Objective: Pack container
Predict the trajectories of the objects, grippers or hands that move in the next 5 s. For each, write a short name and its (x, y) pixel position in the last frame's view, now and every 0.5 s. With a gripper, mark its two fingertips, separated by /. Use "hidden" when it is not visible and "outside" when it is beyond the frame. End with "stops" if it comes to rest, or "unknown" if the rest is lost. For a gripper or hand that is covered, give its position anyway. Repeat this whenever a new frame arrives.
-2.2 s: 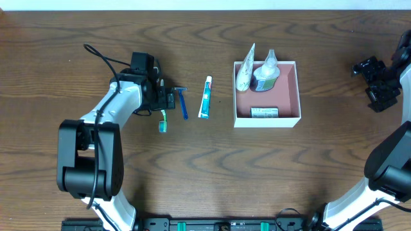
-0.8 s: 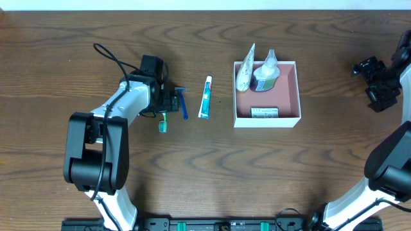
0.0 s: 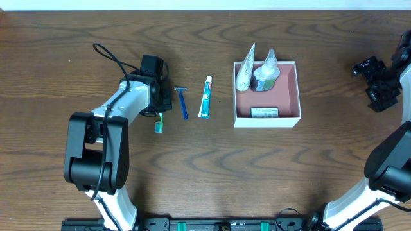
green and white toothbrush: (161, 107) (160, 81) (189, 52) (225, 61) (260, 77) (262, 94) stops
robot's left gripper: (159, 105)/(161, 105) (159, 90)/(160, 90) (189, 46)/(189, 46) (264, 70)/(264, 70) (273, 79)/(274, 80) (265, 78)/(275, 86) (216, 58)/(247, 78) (170, 72)/(199, 81) (182, 84)/(209, 93) (188, 90)/(213, 100) (189, 88)/(214, 98)

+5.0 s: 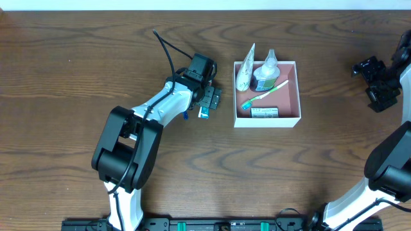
teal toothpaste tube: (205, 98) (205, 98) (205, 98) (204, 98) (205, 98) (206, 95) (210, 99) (214, 104) stops
robot's left gripper: (189, 88)/(214, 98) (189, 90)/(214, 100) (192, 91)/(212, 99) (201, 93)/(208, 97) (201, 93)/(208, 96) (204, 85)/(208, 87) (202, 69)/(209, 72) (204, 88)/(212, 91) (209, 95)/(217, 99) (215, 97)/(222, 101) (215, 99)/(220, 101)

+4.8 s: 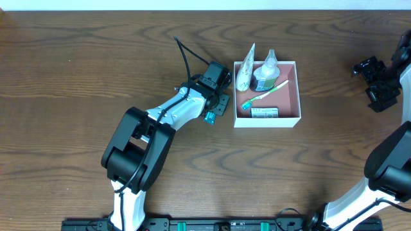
teal toothpaste tube: (214, 104) (213, 101) (217, 60) (239, 83) (259, 103) stops
robot's left gripper: (214, 99)/(222, 103) (214, 96)/(216, 97) (220, 54)/(223, 56) (262, 79)/(265, 81) (260, 83)/(268, 90) (205, 72)/(223, 81) (147, 85)/(165, 83) (163, 96)/(180, 94) (168, 100)/(183, 98) (170, 103)/(186, 102) (177, 103)/(183, 102)

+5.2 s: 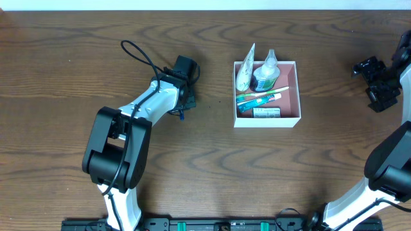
blue razor: (180, 103) (180, 103) (180, 103) (180, 103) (180, 103) (180, 103) (180, 98) (180, 89) hidden hidden (271, 112)
robot's left gripper: (178, 103)/(182, 102) (179, 95)/(181, 95) (177, 94)/(180, 94) (176, 99)/(180, 99) (174, 99)/(183, 99) (176, 103)/(184, 103) (180, 103)/(181, 103) (180, 76)/(181, 76) (238, 55)/(239, 55) (278, 88)/(280, 91) (265, 84)/(281, 99)

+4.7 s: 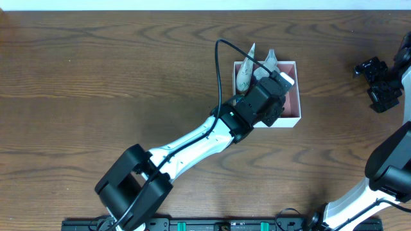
robot's left gripper: (275, 92)/(279, 96) (252, 84)/(275, 104) (142, 89)/(179, 97) (101, 114)/(141, 110) (104, 114)/(144, 110) (97, 127)/(132, 118) (98, 137)/(132, 130) (99, 131)/(133, 126) stops

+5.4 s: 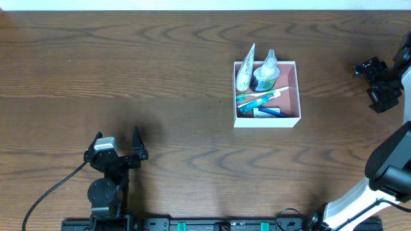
robot's right gripper: (356, 76)/(371, 104) (356, 76)/(371, 104) (338, 53)/(359, 81) (299, 73)/(326, 92) (302, 107)/(332, 111) (302, 121)/(334, 121) (299, 127)/(331, 127) stops

